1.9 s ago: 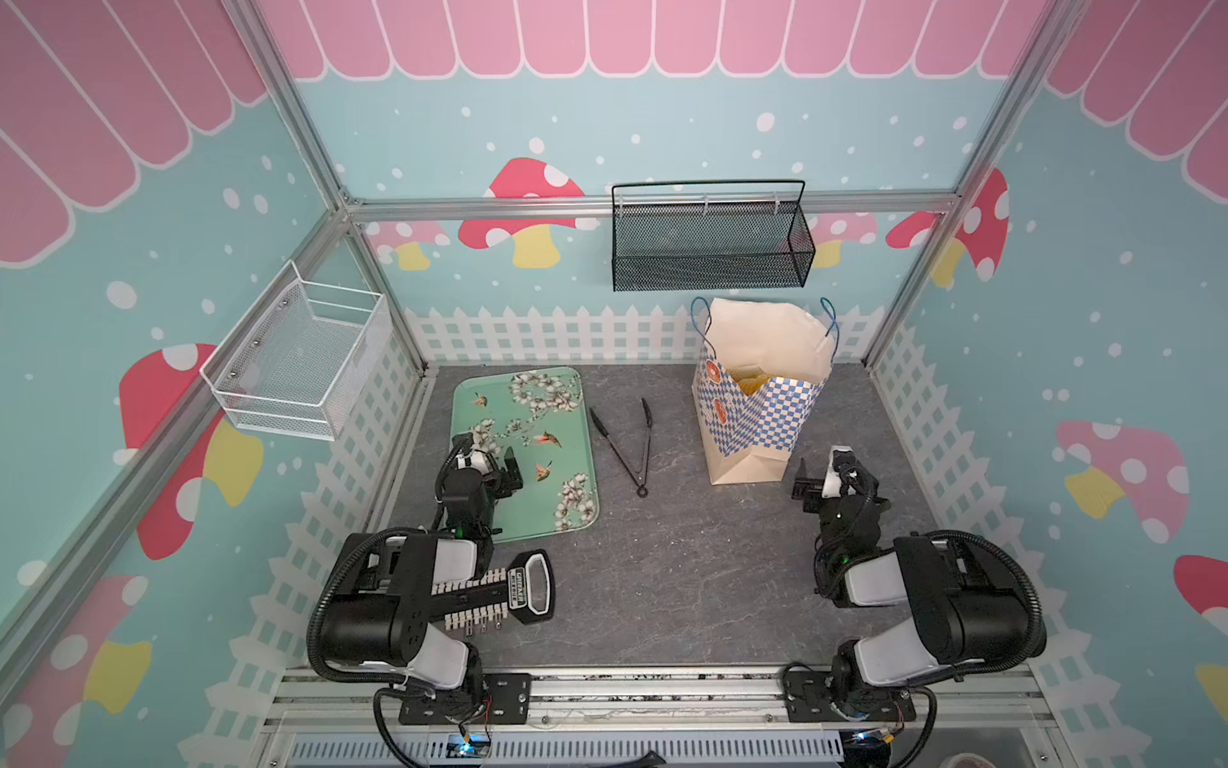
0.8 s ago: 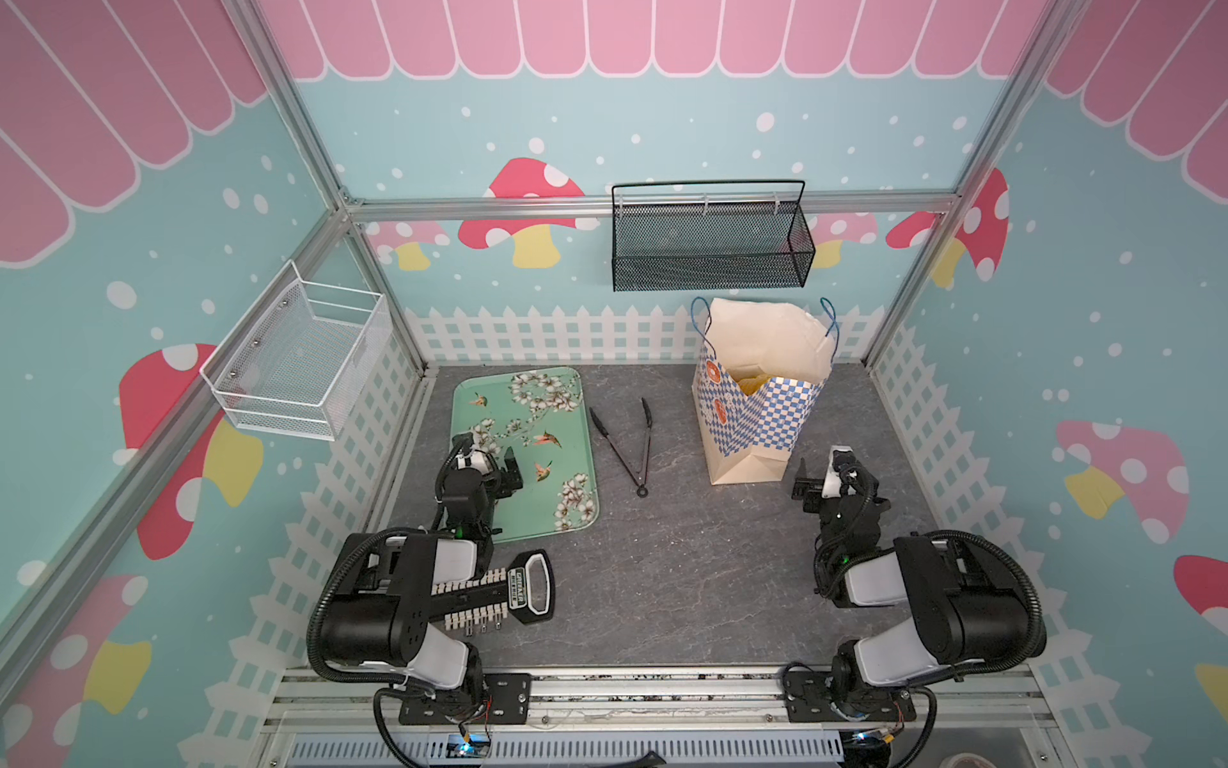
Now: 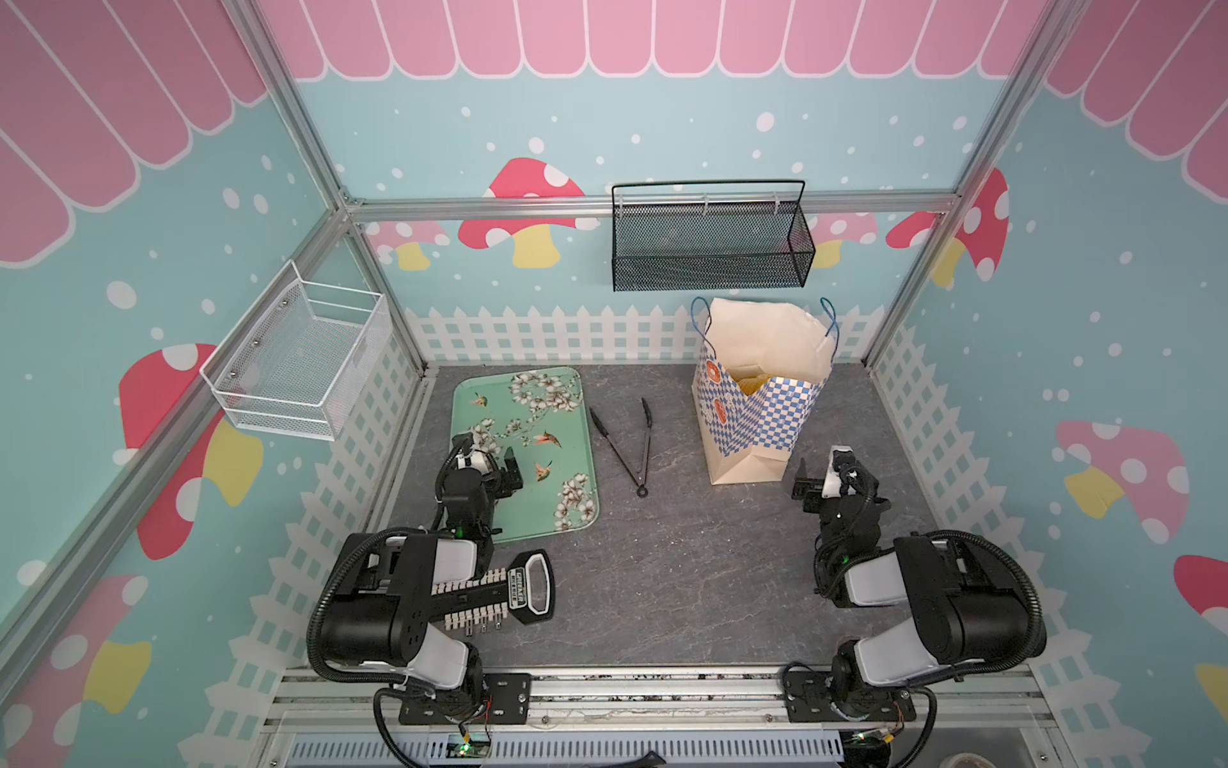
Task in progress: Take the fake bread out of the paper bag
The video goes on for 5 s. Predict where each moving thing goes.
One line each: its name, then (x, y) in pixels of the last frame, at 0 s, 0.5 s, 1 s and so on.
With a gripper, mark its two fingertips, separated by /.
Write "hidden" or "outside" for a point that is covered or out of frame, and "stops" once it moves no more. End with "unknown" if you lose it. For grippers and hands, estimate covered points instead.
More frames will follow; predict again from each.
checkered paper bag: (760, 390) (760, 390) (760, 390) (760, 390) (760, 390) (760, 389) (791, 397) (810, 422) (815, 439) (814, 444) (804, 455)
small croissant: hidden hidden hidden hidden hidden hidden (840, 374) (840, 410) (842, 437) (841, 441) (829, 440)
ridged spiral bread roll: hidden hidden hidden hidden hidden hidden (825, 390) (822, 421) (817, 446) stops
rectangular crumb-topped bread: (748, 384) (748, 384) (748, 384) (748, 384) (748, 384) (744, 385) (777, 398) (777, 430) (771, 454) (770, 460) (766, 467)
long crumb-topped bread: hidden hidden hidden hidden hidden hidden (814, 386) (820, 404) (809, 415) (806, 418) (794, 422)
ring-shaped bread: hidden hidden hidden hidden hidden hidden hidden (816, 403) (798, 410) (795, 412) (785, 415)
robot's left gripper: (464, 458)/(510, 450) (446, 442)/(497, 431) (475, 421)/(520, 409) (593, 420)/(638, 430) (616, 424)/(660, 438) (605, 432)/(650, 445) (597, 446)/(644, 447) (616, 462)/(660, 464) (618, 461)/(661, 461) (620, 467)/(630, 468) (611, 450)/(621, 452)
robot's right gripper: (806, 460)/(855, 462) (814, 428)/(868, 428) (821, 319)/(873, 321) (817, 336)/(859, 342) (815, 341)/(845, 346) (829, 348)/(829, 348) (852, 332)/(852, 332) (850, 364)/(850, 364) (843, 367)/(843, 367) (841, 369)/(841, 369) (818, 377)/(818, 377)

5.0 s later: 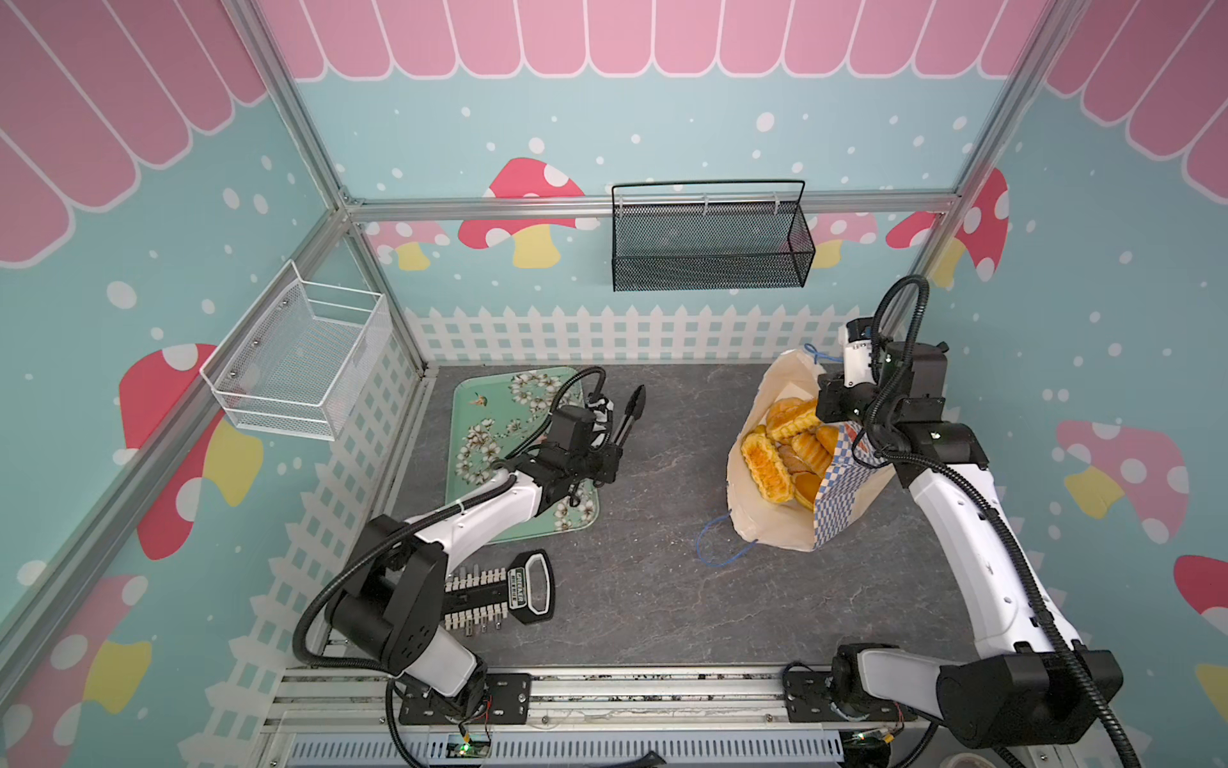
checkered paper bag: (804, 455) (762, 463) (762, 471) (763, 473) (760, 476) (758, 478) stops
black kitchen tongs: (616, 432) (618, 434) (695, 492) (727, 500) (737, 494) (746, 488) stops
small croissant: (829, 440) (792, 445) (792, 450) (792, 452) stops
ridged spiral bread roll: (812, 453) (773, 461) (776, 465) (777, 467) (775, 469) stops
rectangular crumb-topped bread: (766, 467) (731, 488) (731, 494) (731, 495) hidden hidden hidden hidden hidden hidden hidden
long crumb-topped bread: (794, 422) (744, 426) stops
round bun: (808, 490) (775, 493) (776, 498) (777, 502) (774, 504) (771, 507) stops
ring-shaped bread: (785, 415) (739, 420) (738, 424) (736, 423) (733, 424) (729, 425) stops
robot's left gripper: (611, 450)/(621, 452) (595, 459)/(604, 467) (666, 512)/(672, 526) (693, 494)/(696, 508) (719, 471)/(719, 492) (729, 453)/(727, 474) (733, 450)/(731, 469) (731, 448)/(728, 468) (730, 451)/(727, 471) stops
robot's right gripper: (818, 377)/(818, 377) (782, 373)/(782, 373) (786, 378)/(786, 378) (781, 383)/(781, 383) (774, 387)/(774, 387) (771, 390)/(771, 390) stops

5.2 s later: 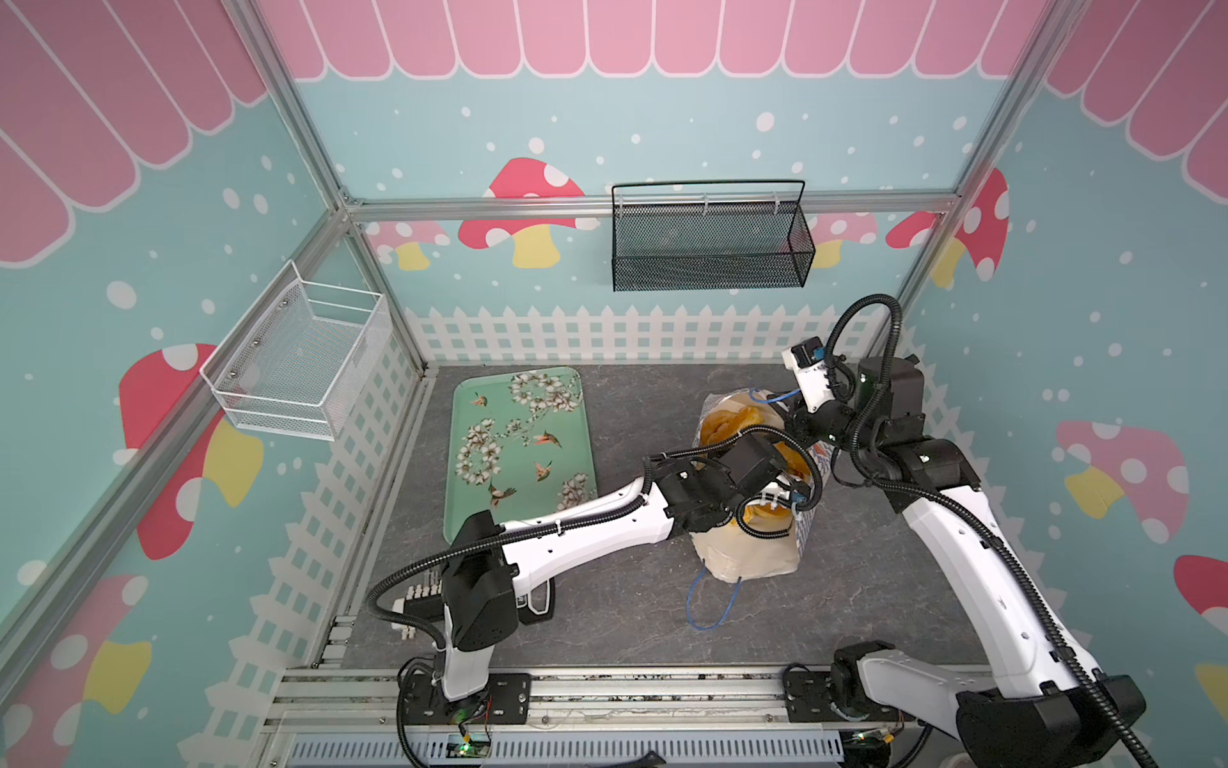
black kitchen tongs: (752, 482) (752, 482) (753, 479) (753, 473) (746, 474) (716, 481) (651, 447) (587, 424) (547, 425) (531, 407) (535, 409)
small croissant: (789, 461) (787, 461) (787, 461) (788, 460) (787, 461) (777, 460) (709, 416) (634, 392) (574, 409) hidden (528, 384)
rectangular crumb-topped bread: hidden (723, 505) (723, 505) (723, 503) (723, 503) hidden hidden (731, 486) stops
robot's left gripper: (740, 453)/(736, 474) (743, 454)/(740, 476) (737, 453)/(733, 475) (738, 456)/(737, 466) (733, 451)/(732, 463) (708, 474)/(706, 486) (623, 465)/(629, 478) (554, 443)/(565, 453) (527, 441)/(538, 444) (518, 406)/(527, 410) (517, 414)/(526, 419)
robot's right gripper: (767, 398)/(767, 398) (765, 398)/(765, 398) (765, 398)/(765, 398) (765, 399)/(765, 399) (770, 396)/(770, 396) (788, 388)/(788, 388) (797, 385)/(797, 385) (795, 388)/(795, 388) stops

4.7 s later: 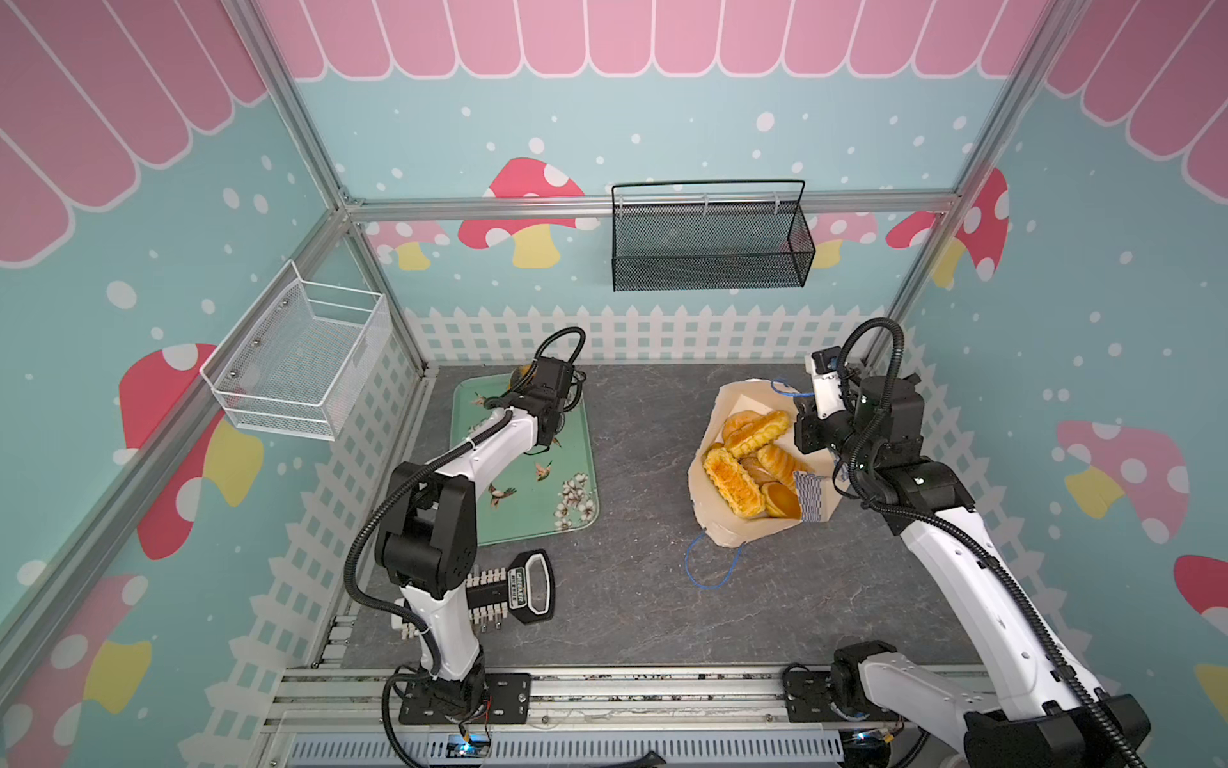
black kitchen tongs: (531, 407) (539, 410) (540, 409) (537, 407) (539, 408) (602, 449) (665, 490) (709, 506) (719, 481) (722, 471) (725, 472)
robot's left gripper: (513, 407)/(522, 412) (525, 418)/(533, 423) (533, 425)/(546, 432) (536, 427)/(552, 434) (536, 406)/(550, 411) (584, 417)/(597, 426) (654, 484)/(659, 501) (696, 499)/(693, 516) (714, 469)/(709, 488) (718, 465)/(711, 485) (725, 464)/(718, 482)

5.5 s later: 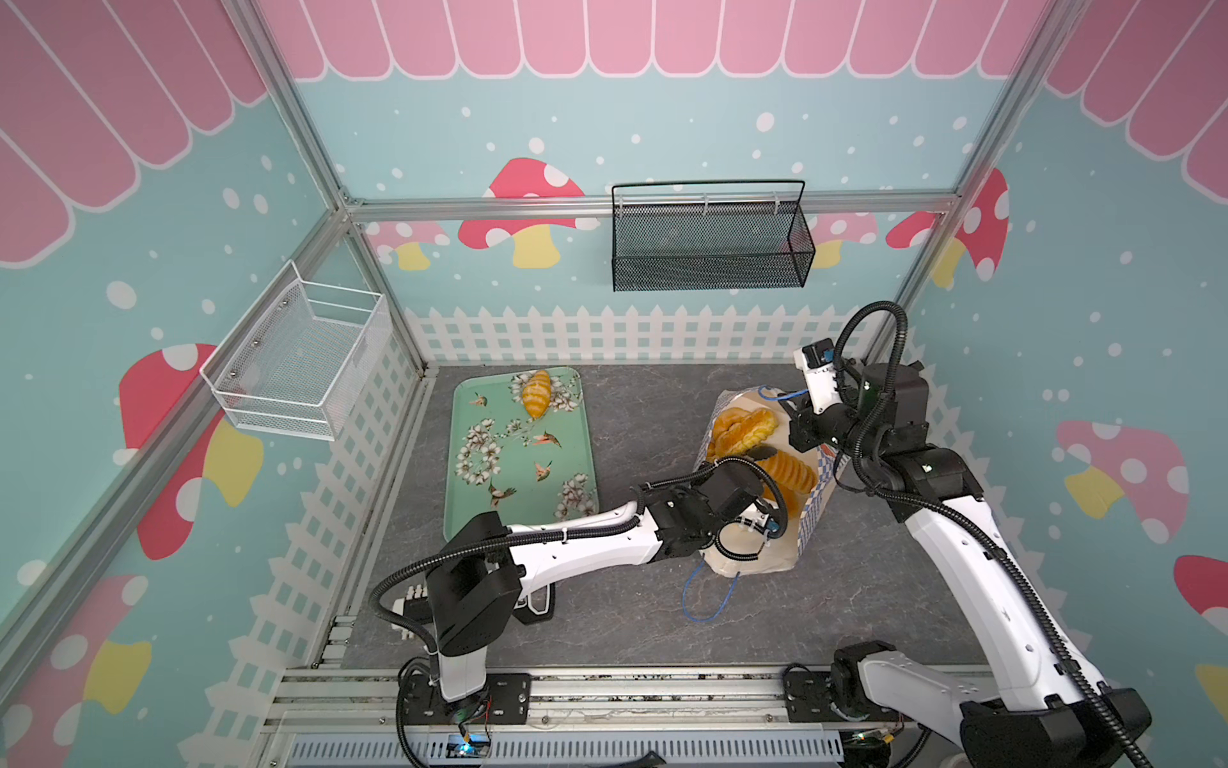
black kitchen tongs: (727, 474) (720, 473) (712, 472) (701, 460) (686, 450) (655, 451) (616, 433) (567, 418) (523, 427) (530, 427) (538, 430)
ridged spiral bread roll: (785, 472) (781, 468) (777, 463) (768, 440) (757, 421) (743, 414) (701, 384) (634, 364) (554, 388) (553, 399) (555, 403)
robot's left gripper: (725, 466)/(719, 481) (724, 467)/(719, 480) (713, 469)/(708, 481) (693, 469)/(688, 480) (665, 469)/(663, 479) (628, 478)/(631, 488) (588, 469)/(595, 479) (532, 442)/(543, 452) (506, 447)/(518, 455) (516, 461)/(528, 467) (515, 452)/(526, 458)

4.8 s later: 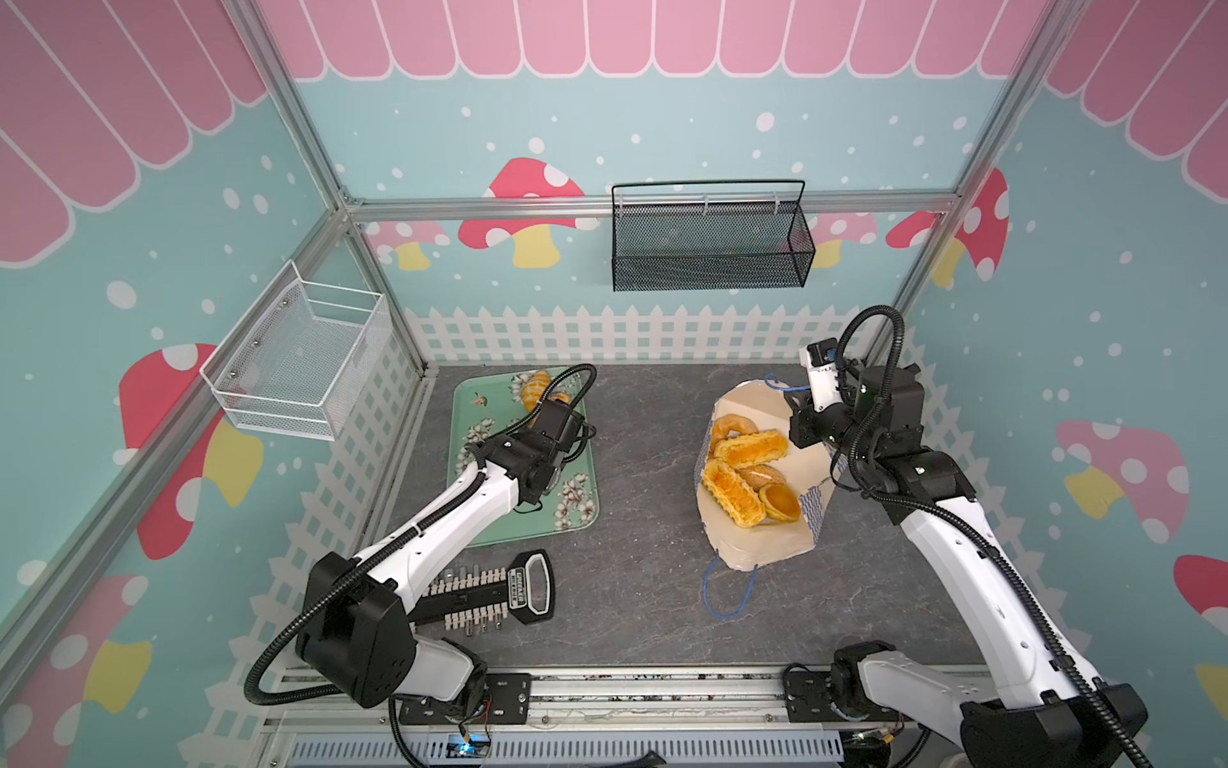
black kitchen tongs: (535, 426) (543, 437) (552, 449) (550, 447) (557, 436) (606, 418) (682, 456) (727, 488) (749, 477) (763, 466) (767, 463)
ridged spiral bread roll: (555, 403) hidden (550, 422) (553, 427) stops
robot's left gripper: (517, 454)/(529, 460) (524, 462)/(534, 469) (532, 473)/(542, 480) (535, 474)/(553, 486) (526, 460)/(545, 471) (559, 426)/(577, 439) (664, 482)/(673, 503) (700, 494)/(706, 513) (701, 472)/(708, 492) (715, 465)/(722, 485) (718, 459)/(725, 479)

